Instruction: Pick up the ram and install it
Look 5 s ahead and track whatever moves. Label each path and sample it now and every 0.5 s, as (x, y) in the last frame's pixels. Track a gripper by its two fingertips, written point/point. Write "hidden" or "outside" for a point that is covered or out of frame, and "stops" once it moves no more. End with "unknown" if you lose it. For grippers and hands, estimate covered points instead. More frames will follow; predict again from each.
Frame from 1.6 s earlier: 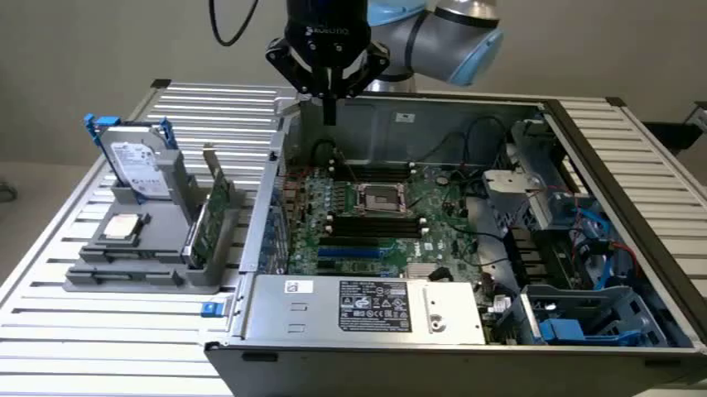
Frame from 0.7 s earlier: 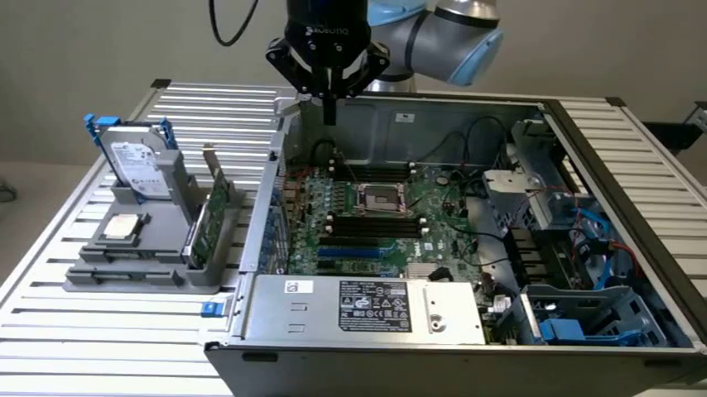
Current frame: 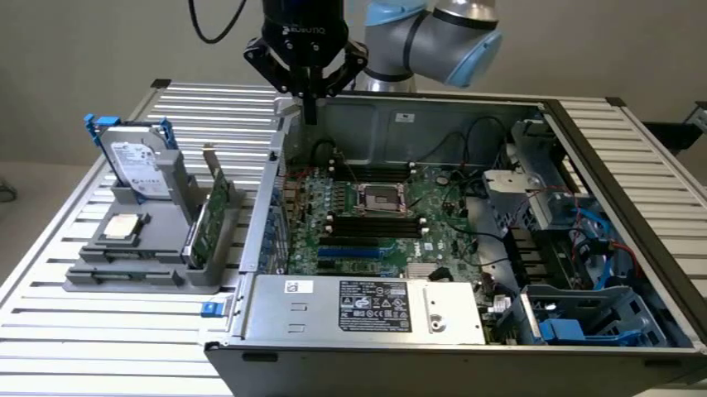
gripper: (312, 118)/(311, 118) (292, 117)/(292, 117) (273, 117)/(273, 117) (253, 117)/(253, 117) (234, 119)/(234, 119) (215, 123)/(214, 123) (195, 127)/(194, 127) (176, 133)/(175, 133) (158, 139)/(157, 139) (142, 146)/(141, 146) (124, 154)/(124, 154)

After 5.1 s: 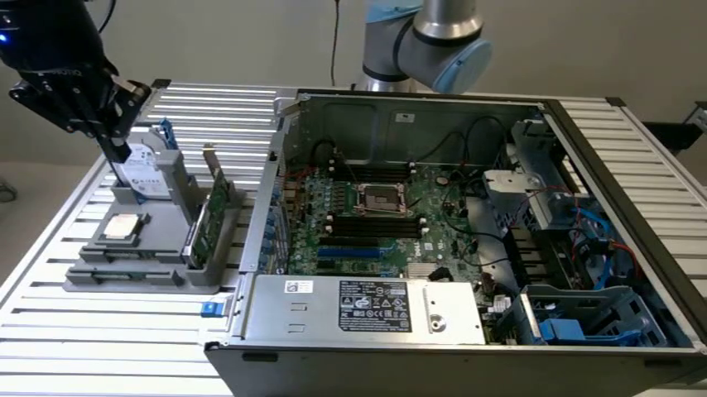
gripper: (121, 155)/(121, 155) (106, 162)/(106, 162) (96, 167)/(95, 167) (89, 169)/(89, 169) (86, 172)/(86, 172) (85, 173)/(84, 173) (85, 173)/(84, 173) (85, 173)/(84, 173) (83, 173)/(82, 173) (80, 173)/(79, 173) (77, 171)/(77, 171)

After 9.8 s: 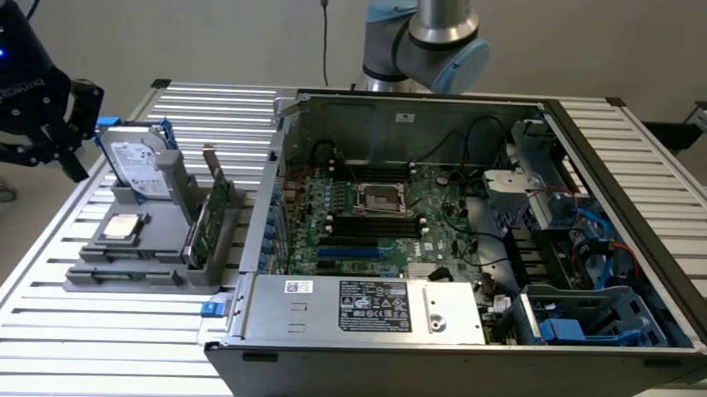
gripper: (78, 175)/(77, 175) (78, 175)/(78, 176) (78, 176)/(78, 176) (78, 177)/(78, 177) (79, 178)/(78, 178) (79, 178)/(78, 179) (79, 179)/(79, 180) (79, 180)/(79, 180) (80, 178)/(78, 182) (85, 173)/(74, 189) (88, 178)/(75, 199)

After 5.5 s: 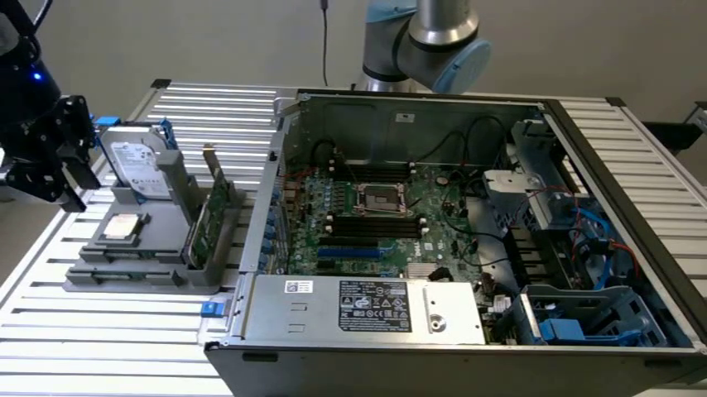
gripper: (89, 187)/(76, 208) (91, 195)/(78, 216) (95, 201)/(81, 223) (99, 207)/(85, 229) (102, 214)/(88, 235) (105, 220)/(91, 242) (108, 227)/(95, 248) (111, 232)/(98, 254) (114, 238)/(101, 259) (116, 243)/(104, 264) (119, 247)/(107, 268)

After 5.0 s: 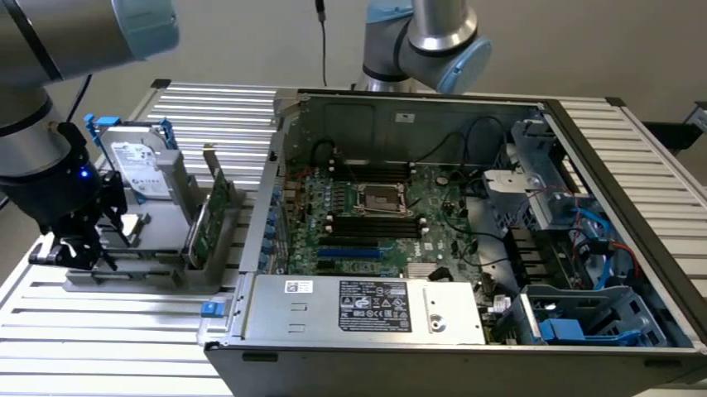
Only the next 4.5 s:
gripper: (119, 247)/(107, 268) (120, 251)/(108, 272) (120, 255)/(110, 276) (122, 258)/(113, 279) (124, 261)/(115, 282) (125, 263)/(117, 284) (125, 264)/(117, 285) (125, 264)/(116, 285) (123, 269)/(118, 281) (121, 274)/(120, 276)

